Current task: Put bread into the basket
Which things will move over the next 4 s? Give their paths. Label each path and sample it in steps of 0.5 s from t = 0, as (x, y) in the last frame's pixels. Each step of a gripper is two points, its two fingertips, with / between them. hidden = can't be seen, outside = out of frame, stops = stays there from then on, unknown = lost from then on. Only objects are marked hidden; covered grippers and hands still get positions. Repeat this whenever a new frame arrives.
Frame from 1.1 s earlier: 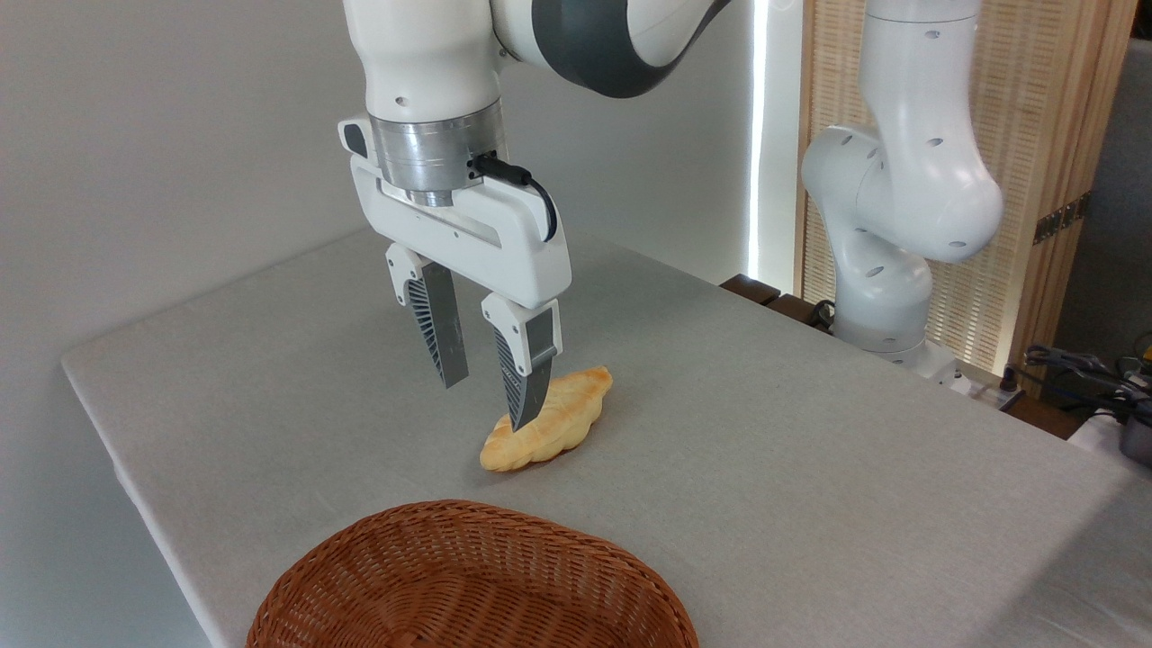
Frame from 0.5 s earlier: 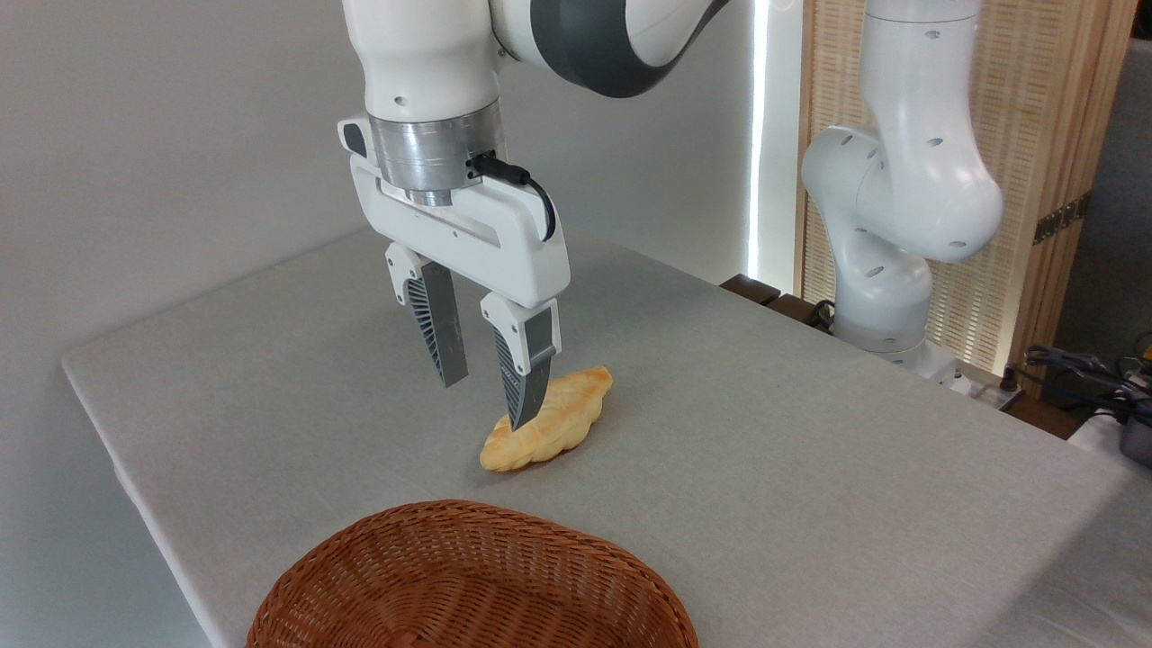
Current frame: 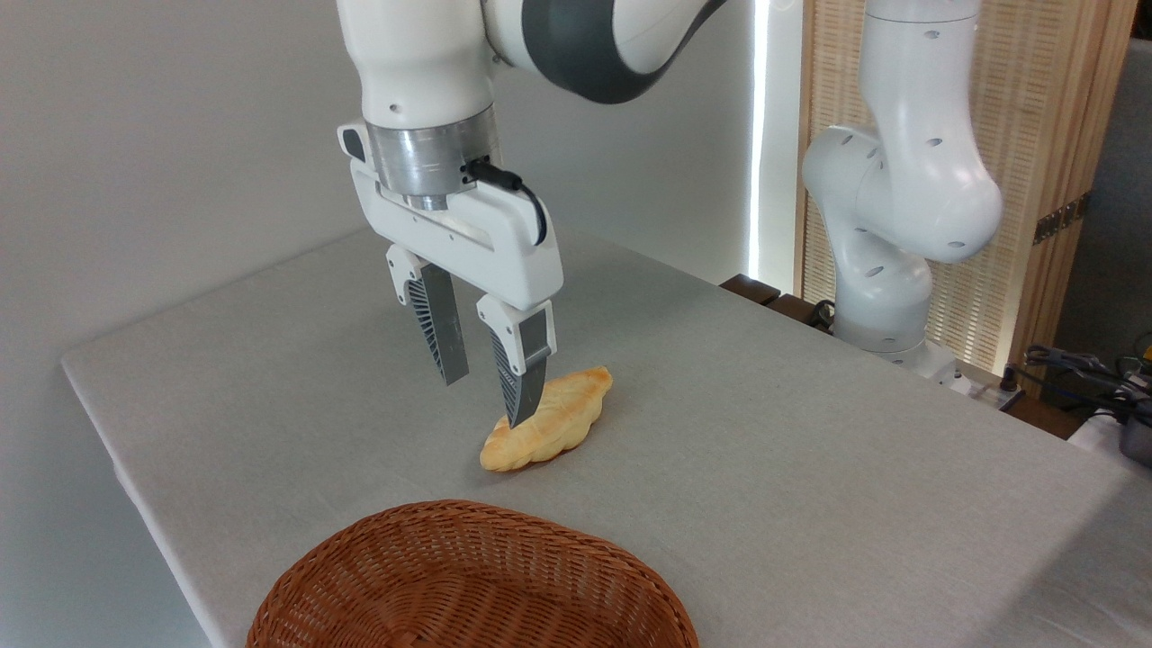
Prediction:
golden bread loaf: (547, 419) (547, 419) (547, 419) (547, 419) (545, 419) (495, 411) (402, 440) (403, 541) (430, 594)
robot gripper: (457, 380)/(522, 423) (518, 373)/(576, 409) (524, 385)/(581, 419) (530, 398)/(585, 430) (538, 407)/(576, 427) (492, 400)/(527, 416) (404, 429)/(445, 449) (357, 444)/(416, 483) (398, 413)/(470, 455)

